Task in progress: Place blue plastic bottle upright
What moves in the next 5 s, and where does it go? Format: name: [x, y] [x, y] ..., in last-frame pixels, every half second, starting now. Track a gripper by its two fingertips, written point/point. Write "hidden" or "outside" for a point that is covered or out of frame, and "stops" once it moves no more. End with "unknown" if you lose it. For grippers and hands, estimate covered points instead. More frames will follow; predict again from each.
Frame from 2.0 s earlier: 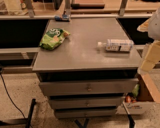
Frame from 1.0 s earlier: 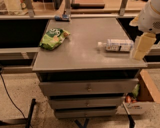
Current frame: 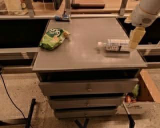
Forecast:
clear plastic bottle with white cap: [117, 45] [117, 45] [117, 45] [117, 45] [117, 45] [117, 45] [117, 45] [118, 49] [118, 49] [119, 48] [121, 42]
robot gripper: [131, 50]/[124, 22] [126, 52]/[119, 26] [121, 55]/[115, 30] [118, 57]/[111, 34] [117, 59]/[110, 35] [116, 60]/[110, 37] [114, 60]/[109, 38] [112, 57]/[110, 43] [112, 56]/[110, 45] [113, 55]/[111, 43] [114, 48]/[112, 37]

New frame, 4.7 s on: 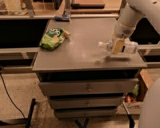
clear plastic bottle with white cap: [120, 47] [122, 40] [120, 33] [119, 28] [117, 29] [115, 31] [115, 32] [115, 33] [117, 35] [118, 36] [120, 38]
robot gripper: [114, 53]/[111, 42] [115, 45]/[113, 34] [113, 38]/[113, 27] [111, 34]/[112, 22] [110, 34]/[112, 23] [110, 34]/[112, 24] [111, 35]/[113, 26] [112, 36]/[114, 27] [112, 38]/[115, 29] [114, 39]/[116, 30] [116, 41]/[118, 32]

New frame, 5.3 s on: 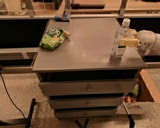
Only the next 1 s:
clear plastic bottle with white cap: [121, 39] [123, 40] [124, 41]
robot gripper: [117, 42]/[119, 33] [118, 43]/[121, 34] [120, 43]/[122, 35]

